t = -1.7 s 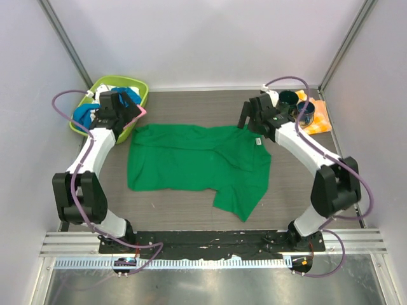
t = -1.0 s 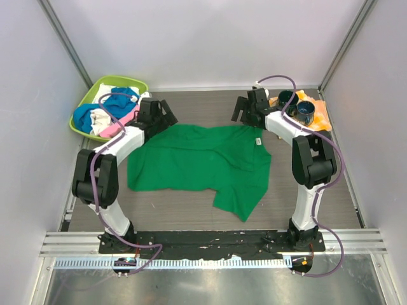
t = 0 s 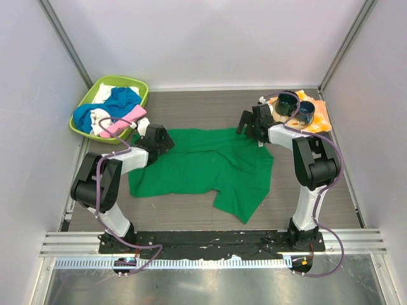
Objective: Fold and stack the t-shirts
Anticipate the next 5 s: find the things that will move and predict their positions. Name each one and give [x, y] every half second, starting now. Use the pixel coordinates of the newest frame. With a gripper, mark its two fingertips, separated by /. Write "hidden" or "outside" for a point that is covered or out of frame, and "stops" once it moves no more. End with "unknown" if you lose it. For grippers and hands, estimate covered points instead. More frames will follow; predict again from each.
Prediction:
green t-shirt: [206, 168] [210, 178] [212, 183] stops
robot's left gripper: [154, 152]/[169, 143] [157, 166]/[173, 156] [143, 138]/[161, 125] [129, 151]/[144, 138] [138, 154]/[152, 141] [138, 152]/[150, 138] [140, 147]/[150, 134] [140, 147]/[150, 133] [141, 147]/[151, 133] [143, 141]/[152, 127] [134, 137]/[140, 122]
robot's right gripper: [239, 132]/[255, 138] [246, 143]/[264, 149] [235, 127]/[254, 132] [197, 148]/[214, 148] [191, 152]/[207, 151] [194, 160]/[209, 159] stops

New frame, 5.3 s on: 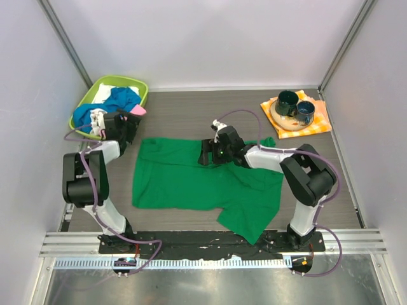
green t-shirt: [212, 181] [212, 181] [212, 178] [212, 170] [212, 162] [212, 157] stops
robot's left gripper: [136, 131]/[141, 116] [148, 134]/[161, 120] [161, 169]/[178, 161] [163, 168]/[180, 162] [166, 147]/[182, 140] [161, 158]/[179, 150] [150, 170]/[169, 160] [139, 191]/[157, 179] [139, 187]/[153, 178] [144, 179]/[145, 179] [145, 178]/[145, 178]
robot's right gripper: [200, 161]/[215, 159] [225, 151]/[247, 150] [244, 173]/[266, 175] [241, 168]/[262, 171] [244, 149]/[263, 153] [245, 155]/[266, 157] [236, 171]/[259, 171] [234, 186]/[257, 184] [234, 189]/[256, 187] [235, 195]/[256, 193] [239, 208]/[256, 208]

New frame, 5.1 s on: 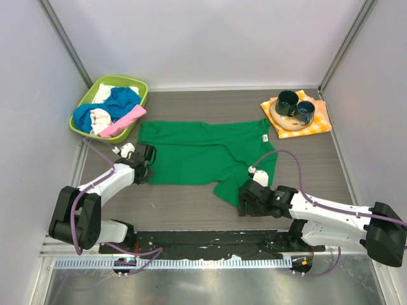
green t-shirt: [211, 158] [211, 158] [209, 157] [208, 157] [206, 157] [206, 155] [208, 151] stops
robot's left gripper: [145, 178]/[145, 178] [144, 178]/[145, 177] [144, 178]/[145, 177] [143, 172]/[144, 172] [141, 170]/[141, 170] [143, 172]/[143, 172] [147, 149]/[147, 149] [142, 148]/[143, 147] [144, 149]/[147, 146] [136, 147]/[151, 133] [137, 163]/[152, 148]
robot's right gripper: [240, 211]/[256, 211] [238, 210]/[254, 210] [243, 205]/[244, 205] [250, 198]/[250, 198] [262, 191]/[263, 191] [261, 174]/[261, 174] [261, 147]/[261, 147] [251, 136]/[251, 136] [250, 132]/[250, 132] [236, 118]/[255, 121] [225, 127]/[246, 129]

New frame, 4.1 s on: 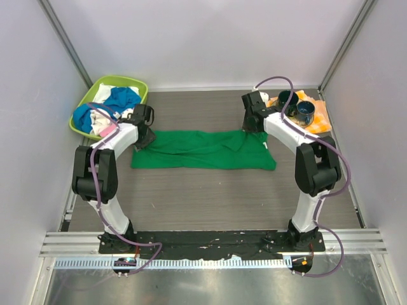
green t-shirt: [205, 150] [205, 150] [205, 150] [205, 150] [205, 148] [201, 148] [200, 155] [200, 158] [200, 159] [200, 159] [195, 155]
robot's left gripper: [141, 148]/[150, 141] [137, 151]/[152, 137] [138, 164]/[154, 149] [150, 155]/[166, 143] [147, 160]/[164, 148] [158, 172]/[176, 161] [195, 190]/[215, 184] [215, 177]/[240, 175] [136, 162]/[158, 152] [123, 165]/[146, 155] [129, 163]/[155, 156]
robot's right gripper: [249, 130]/[249, 130] [236, 119]/[256, 122] [224, 136]/[245, 138] [233, 150]/[254, 153] [237, 150]/[257, 155] [230, 132]/[249, 134] [222, 126]/[241, 126] [217, 107]/[236, 109] [199, 125]/[215, 129] [194, 122]/[210, 126] [177, 117]/[192, 119]

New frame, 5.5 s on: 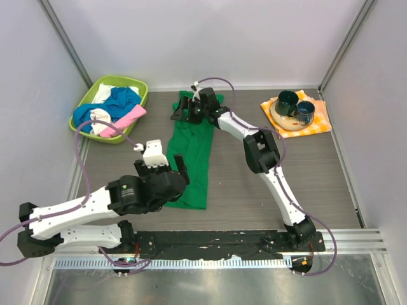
green t-shirt: [192, 150] [192, 150] [192, 150] [192, 150] [203, 159] [209, 167] [209, 168] [209, 168] [209, 168] [209, 168] [209, 161]
robot's left gripper: [160, 170]/[185, 166] [178, 182]/[201, 180] [185, 190]/[207, 189] [187, 193]/[209, 192] [215, 205]/[237, 209] [222, 213]/[245, 219] [193, 212]/[217, 212] [175, 187]/[197, 180] [166, 164]/[186, 155] stops
robot's right gripper: [170, 119]/[184, 120] [203, 76]/[224, 72] [223, 131]/[244, 128] [230, 142]/[251, 138] [235, 143]/[257, 140] [235, 145]/[257, 143] [239, 175]/[260, 175] [224, 170]/[243, 170] [194, 132]/[211, 133] [185, 132]/[201, 134] [184, 123]/[200, 127]

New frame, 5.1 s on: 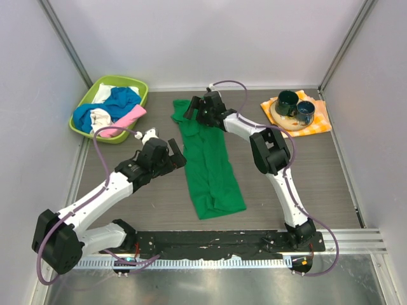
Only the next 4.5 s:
green t-shirt: [209, 159] [215, 146] stops
robot's left gripper: [165, 168]/[185, 159] [169, 170]/[188, 162] [176, 186]/[195, 180] [178, 200]/[196, 194] [188, 191]/[204, 183] [197, 187]/[209, 180] [190, 193]/[201, 186] [195, 189]/[206, 183] [194, 191]/[202, 186] [199, 190]/[199, 190]
robot's right gripper: [185, 117]/[201, 122] [202, 105]/[217, 112] [213, 103]/[234, 107] [235, 178]/[256, 179] [237, 192]/[255, 195] [237, 194]/[253, 197] [234, 197]/[249, 200] [229, 192]/[242, 197] [231, 194]/[235, 196] [232, 195]/[232, 195]

